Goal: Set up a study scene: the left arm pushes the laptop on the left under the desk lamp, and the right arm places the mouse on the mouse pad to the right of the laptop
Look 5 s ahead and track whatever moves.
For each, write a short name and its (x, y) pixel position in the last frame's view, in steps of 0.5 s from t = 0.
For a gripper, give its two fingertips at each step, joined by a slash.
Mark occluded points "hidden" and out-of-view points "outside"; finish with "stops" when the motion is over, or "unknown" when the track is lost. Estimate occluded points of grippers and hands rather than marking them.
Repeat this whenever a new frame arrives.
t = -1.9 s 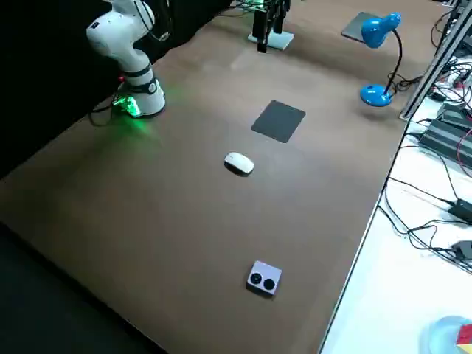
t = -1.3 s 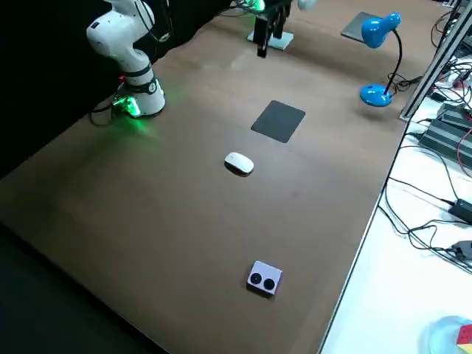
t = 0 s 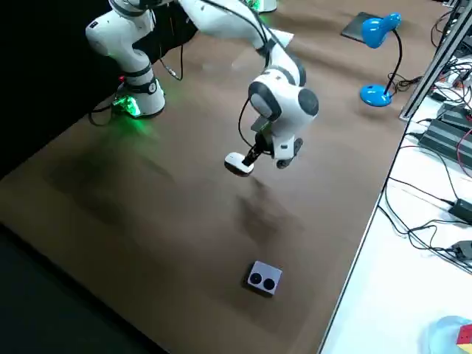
white computer mouse: (239, 163) (239, 163) (239, 163) (239, 163) (253, 147) (270, 126) (280, 116) stops
silver laptop: (366, 28) (366, 28) (366, 28) (366, 28) (364, 30) (362, 33) (358, 37) (351, 42) (345, 48) (339, 53) (332, 60)
left gripper: (245, 165)/(257, 150) (237, 173)/(250, 157) (235, 173)/(247, 159) (235, 172)/(245, 159) (248, 155)/(258, 143) (266, 134)/(275, 123) (276, 123)/(284, 112) (276, 125)/(285, 113) (278, 121)/(288, 108) (279, 117)/(291, 103) (282, 103)/(295, 89)
right gripper: outside (378, 3)/(394, 7) (376, 8)/(392, 12) (374, 14)/(391, 19) (371, 17)/(388, 21) (369, 19)/(386, 23) (365, 22)/(382, 26) (359, 26)/(376, 31) (352, 32)/(370, 37) (346, 37)/(363, 42) (338, 43)/(355, 48)

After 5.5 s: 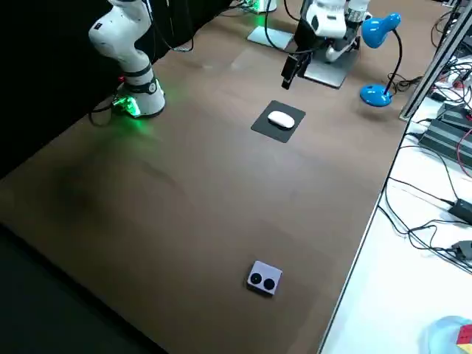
silver laptop: (325, 67) (316, 74) (311, 77) stops
left gripper: (285, 88)/(299, 74) (278, 71)/(294, 55) (258, 51)/(278, 35) (250, 42)/(270, 25) (249, 42)/(269, 26) (250, 45)/(269, 29) (254, 47)/(273, 30) (258, 50)/(277, 32) stops
right gripper: (330, 49)/(348, 54) (322, 54)/(339, 59) (319, 57)/(336, 62) (326, 54)/(341, 61) (340, 43)/(356, 49) (352, 32)/(368, 38) outside outside outside outside outside

